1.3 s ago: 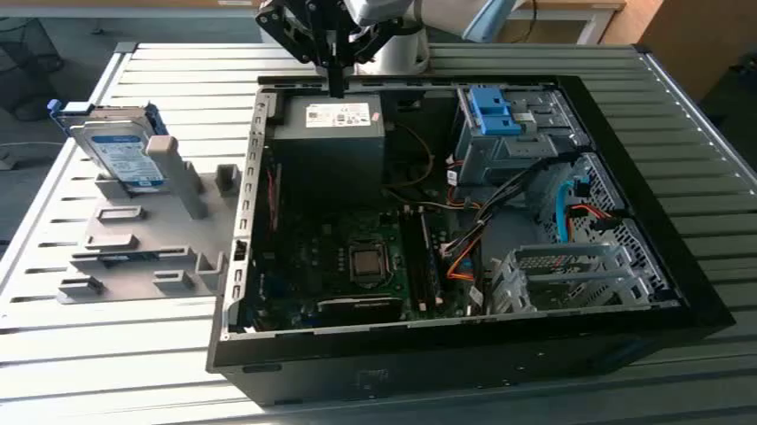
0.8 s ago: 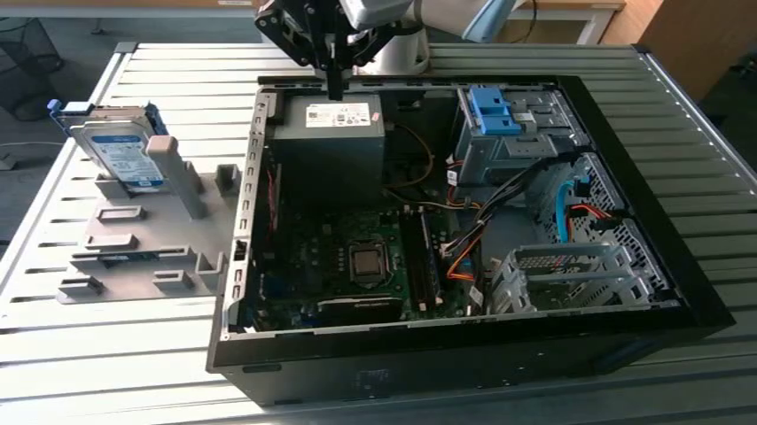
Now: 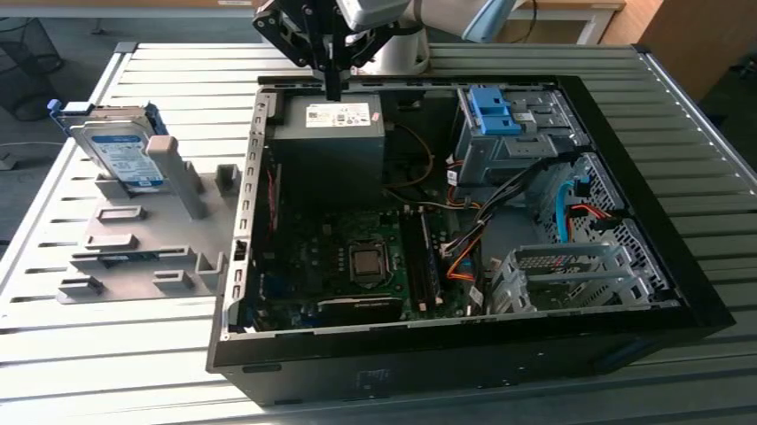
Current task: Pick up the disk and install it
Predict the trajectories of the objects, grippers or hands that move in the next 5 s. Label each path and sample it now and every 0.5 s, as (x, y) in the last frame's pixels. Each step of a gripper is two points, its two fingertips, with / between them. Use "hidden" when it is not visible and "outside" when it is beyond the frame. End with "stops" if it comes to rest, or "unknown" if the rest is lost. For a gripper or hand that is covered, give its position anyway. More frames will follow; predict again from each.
black robot gripper: (329, 98)/(337, 98) (324, 99)/(332, 99) (319, 101)/(327, 100) (314, 102)/(322, 101) (312, 103)/(320, 102) (310, 103)/(319, 102) (309, 104)/(317, 102) (308, 104)/(316, 103) (306, 104)/(314, 103) stops

